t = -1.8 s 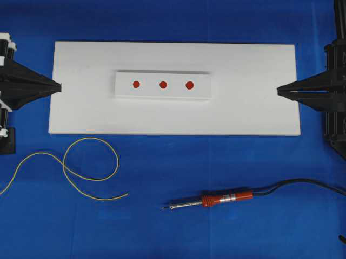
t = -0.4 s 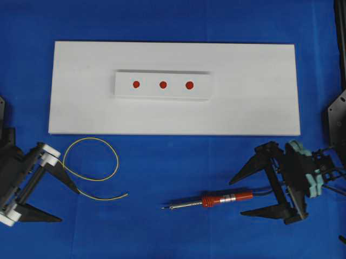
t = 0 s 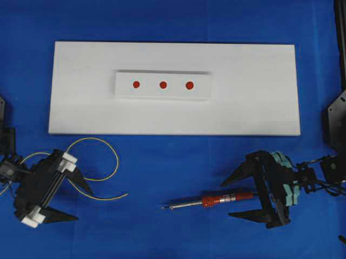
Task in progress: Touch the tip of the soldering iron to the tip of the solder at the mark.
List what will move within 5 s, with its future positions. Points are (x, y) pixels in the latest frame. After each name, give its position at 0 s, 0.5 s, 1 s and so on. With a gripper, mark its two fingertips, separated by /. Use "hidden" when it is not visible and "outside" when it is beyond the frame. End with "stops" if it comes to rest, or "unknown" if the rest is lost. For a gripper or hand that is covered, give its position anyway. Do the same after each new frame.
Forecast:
red-handled soldering iron: (211, 201) (211, 201) (210, 194) (217, 190) (224, 186) (224, 155) (222, 117) (221, 86) (218, 86) (214, 85) (205, 85)
yellow solder wire: (70, 169) (70, 169) (70, 169) (69, 169) (68, 169) (71, 158) (74, 145) (76, 134) (71, 133) (68, 133) (68, 133)
robot's left gripper: (91, 194)/(72, 224) (95, 188)/(81, 214) (84, 198)/(82, 201) (92, 205)/(90, 208) (85, 201)/(83, 204) (102, 166)/(102, 170) (120, 114)/(120, 118) (125, 102)/(125, 106) (114, 100)/(114, 103) (110, 102)/(110, 105) (108, 102)/(108, 105)
robot's right gripper: (233, 218)/(225, 183) (224, 216)/(219, 183) (222, 199)/(221, 195) (224, 204)/(224, 199) (238, 191)/(237, 186) (234, 164)/(234, 159) (228, 106)/(229, 102) (229, 93)/(231, 89) (228, 93)/(229, 89) (221, 92)/(222, 88) (216, 92)/(217, 88)

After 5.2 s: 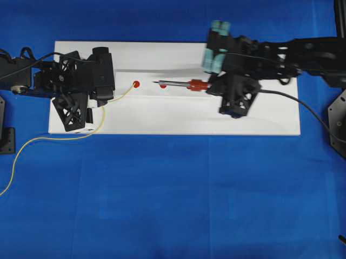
red-handled soldering iron: (199, 85) (181, 82) (180, 84) (180, 84) (180, 84) (180, 84) (180, 84) (180, 84) (180, 84) (187, 83) (206, 80)
yellow solder wire: (68, 133) (68, 133) (68, 133) (68, 133) (68, 133) (68, 133) (68, 133) (65, 132) (62, 132) stops
robot's left gripper: (108, 102)/(109, 106) (108, 102)/(108, 105) (108, 103)/(108, 106) (110, 103)/(110, 107) (110, 104)/(110, 107) (110, 104)/(110, 107) (110, 104)/(110, 107) (110, 104)/(110, 107) (102, 99)/(102, 103) (90, 100)/(90, 104) (91, 101)/(91, 104)
robot's right gripper: (207, 92)/(208, 88) (188, 87)/(189, 83) (187, 89)/(188, 85) (188, 89)/(189, 85) (188, 89)/(189, 85) (188, 89)/(189, 85) (188, 89)/(189, 85) (188, 89)/(189, 85) (188, 89)/(189, 85) (189, 89)/(190, 85) (224, 88)/(225, 84)

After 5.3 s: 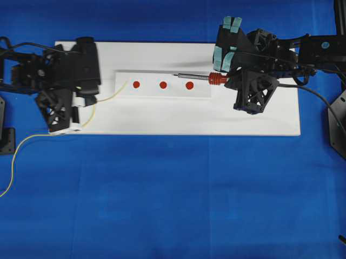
red-handled soldering iron: (218, 79) (218, 79) (218, 80) (216, 83) (212, 87) (208, 88) stops
yellow solder wire: (62, 131) (73, 131) stops
robot's left gripper: (100, 101)/(101, 105) (134, 106)/(135, 110) (141, 104)/(142, 107) stops
robot's right gripper: (227, 85)/(228, 81) (227, 85)/(228, 81) (226, 88)/(227, 84) (226, 88)/(227, 84) (220, 93)/(221, 89) (216, 94)/(217, 90) stops

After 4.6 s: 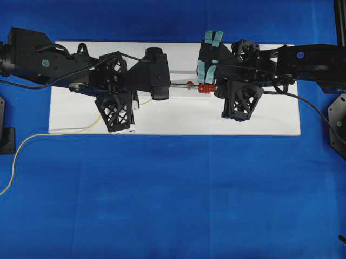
red-handled soldering iron: (208, 88) (208, 88) (208, 88) (219, 87) (239, 85) (243, 84) (244, 84) (244, 86) (238, 87) stops
yellow solder wire: (78, 129) (74, 130) (71, 130) (71, 130) (74, 130) (83, 123) (85, 120) stops
robot's left gripper: (141, 105)/(142, 108) (141, 105)/(141, 108) (127, 100)/(127, 104) (124, 100)/(125, 103) (132, 99)/(132, 102) (160, 101)/(161, 104) (170, 103)/(170, 106) stops
robot's right gripper: (216, 94)/(217, 90) (216, 94)/(217, 90) (216, 94)/(217, 90) (220, 92)/(221, 87) (250, 92)/(251, 88) (254, 90)/(255, 86) (254, 91)/(256, 87) (254, 91)/(255, 86) (248, 94)/(249, 89) stops

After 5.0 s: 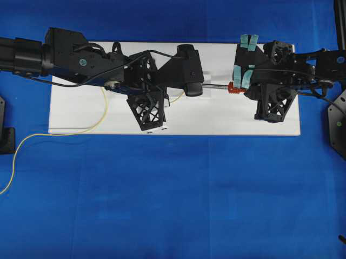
red-handled soldering iron: (237, 87) (237, 87) (237, 87) (237, 87) (237, 87) (237, 87) (236, 87) (243, 84) (252, 86) (239, 154) (222, 193)
yellow solder wire: (86, 120) (86, 120) (86, 120) (86, 120) (86, 120) (83, 121) (76, 130) (72, 133) (71, 134) (73, 154) (75, 169)
robot's left gripper: (171, 103)/(171, 106) (171, 104)/(171, 107) (171, 104)/(171, 107) (171, 103)/(171, 107) (171, 103)/(171, 106) (164, 103)/(165, 106) (132, 108)/(133, 111) (118, 114)/(118, 117) (113, 121)/(113, 125) (106, 172)/(105, 176) (111, 204)/(110, 208)
robot's right gripper: (246, 94)/(248, 90) (246, 94)/(247, 90) (246, 94)/(247, 90) (246, 94)/(248, 90) (246, 94)/(247, 89) (246, 94)/(247, 90) (245, 94)/(246, 89) (250, 91)/(251, 87) (266, 90)/(267, 86) (250, 159)/(249, 154) (232, 196)/(231, 191)

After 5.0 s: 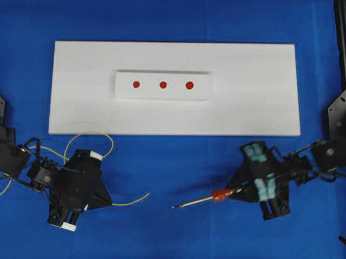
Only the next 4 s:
yellow solder wire: (75, 169) (73, 171) (72, 173) (70, 175) (69, 177) stops
robot's left gripper: (111, 204)/(110, 207) (116, 193)/(105, 221) (111, 186)/(99, 220) (96, 124)/(86, 162) (52, 99)/(43, 137) (41, 102)/(32, 138) stops
robot's right gripper: (231, 197)/(230, 192) (229, 197)/(228, 193) (233, 205)/(226, 171) (246, 134)/(245, 95) (291, 119)/(292, 80) (287, 130)/(285, 94) (286, 132)/(284, 97) stops

